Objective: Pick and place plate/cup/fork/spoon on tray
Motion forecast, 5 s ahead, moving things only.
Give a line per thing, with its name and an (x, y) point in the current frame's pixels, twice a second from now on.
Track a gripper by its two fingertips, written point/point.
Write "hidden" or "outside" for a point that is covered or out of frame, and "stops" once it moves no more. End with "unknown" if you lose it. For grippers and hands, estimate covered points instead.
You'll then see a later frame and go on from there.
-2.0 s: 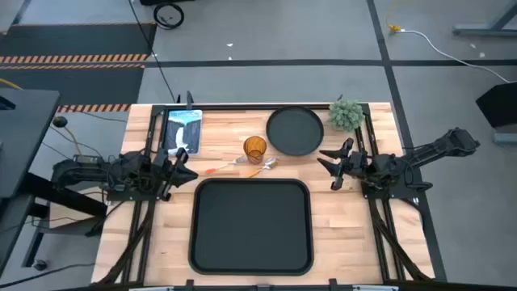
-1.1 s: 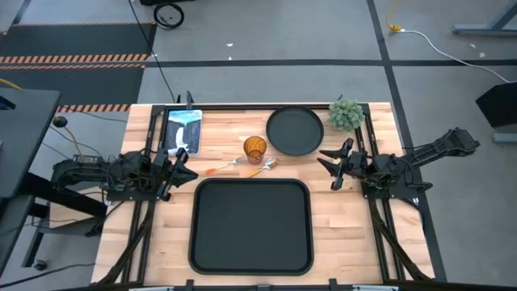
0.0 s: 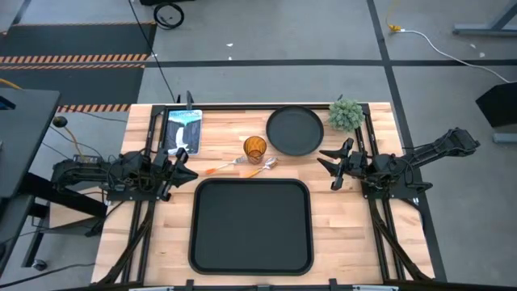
robot's left gripper: (198, 175)/(197, 177) (198, 175)/(197, 177) (198, 175)/(197, 177) (198, 175)/(197, 177) (205, 155)/(206, 156) (223, 154)/(223, 154) (247, 155)/(248, 159) (256, 156)/(256, 164) (256, 150)/(257, 162) (256, 154)/(256, 163) (256, 155)/(256, 162)

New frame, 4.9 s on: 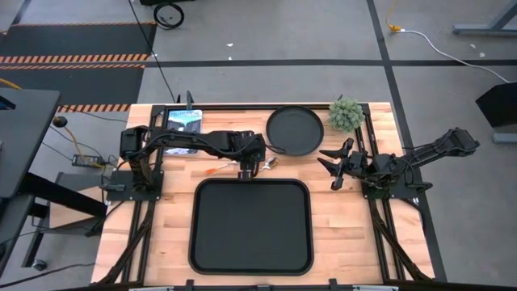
robot's left gripper: (256, 155)/(256, 162) (255, 156)/(255, 158) (263, 156)/(263, 157) (278, 195)/(278, 196) (289, 201)/(289, 202) (289, 199)/(289, 201) (292, 197)/(291, 203) (286, 192)/(284, 201) (270, 185)/(269, 192) (278, 188)/(278, 195) (265, 172)/(264, 179)

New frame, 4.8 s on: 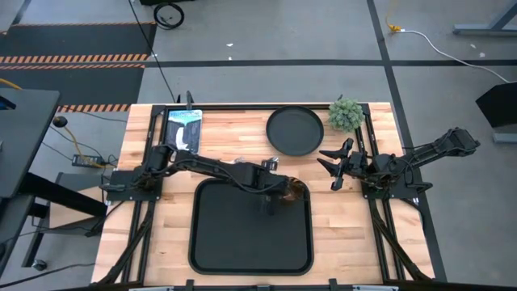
robot's left gripper: (275, 183)/(274, 190) (264, 158)/(263, 164) (262, 147)/(261, 152) (244, 153)/(243, 159) (232, 154)/(233, 160) (254, 151)/(256, 156) (270, 125)/(273, 130) (271, 130)/(273, 136) (274, 138)/(274, 144) (274, 144)/(273, 149) (276, 141)/(274, 150)

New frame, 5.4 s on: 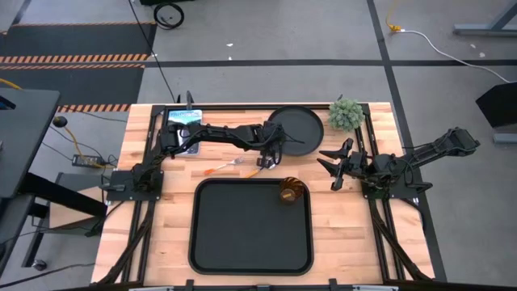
round black plate: (295, 130) (280, 118) (273, 118) (269, 139) (261, 182) (253, 212) (261, 231) (272, 241) (272, 238) (269, 233) (268, 233)
robot's left gripper: (275, 143)/(274, 147) (274, 145)/(274, 145) (271, 141)/(271, 141) (259, 163)/(259, 163) (245, 209)/(245, 209) (234, 242)/(233, 242) (240, 259)/(240, 259) (248, 264)/(248, 264) (252, 255)/(251, 256) (249, 250)/(248, 251) (244, 239)/(241, 243)

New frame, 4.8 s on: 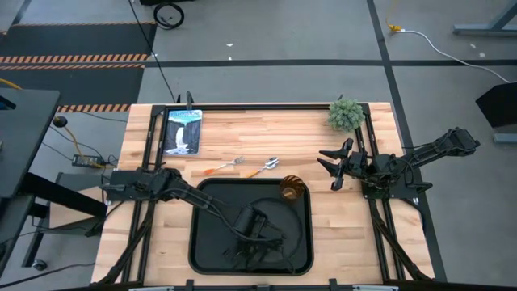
round black plate: (267, 232) (268, 234) (271, 235) (277, 236) stops
fork with orange handle: (225, 166) (225, 166) (225, 166) (225, 166) (225, 166) (225, 166) (225, 166) (225, 166) (225, 166) (228, 159) (230, 153)
robot's left gripper: (251, 249)/(248, 252) (225, 228)/(223, 231) (230, 231)/(229, 232) (239, 235)/(239, 235) (240, 199)/(240, 199) (242, 173)/(241, 174) (235, 158)/(236, 163) (235, 155)/(237, 161) (230, 159)/(231, 165) (226, 162)/(227, 168) (227, 162)/(227, 162)

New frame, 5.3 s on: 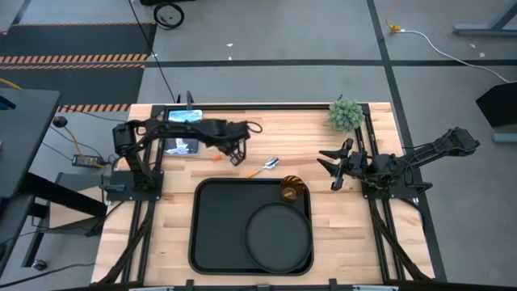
fork with orange handle: (231, 150) (243, 177) (238, 211) (236, 229) (233, 233) (231, 238) stops
robot's left gripper: (232, 148)/(232, 148) (246, 175)/(246, 175) (240, 209)/(240, 209) (236, 228)/(237, 228) (231, 236)/(232, 236) (230, 236)/(235, 236) (234, 223)/(239, 223) (252, 193)/(256, 194) (259, 168)/(261, 169) (262, 164)/(266, 169) (262, 163)/(266, 169)

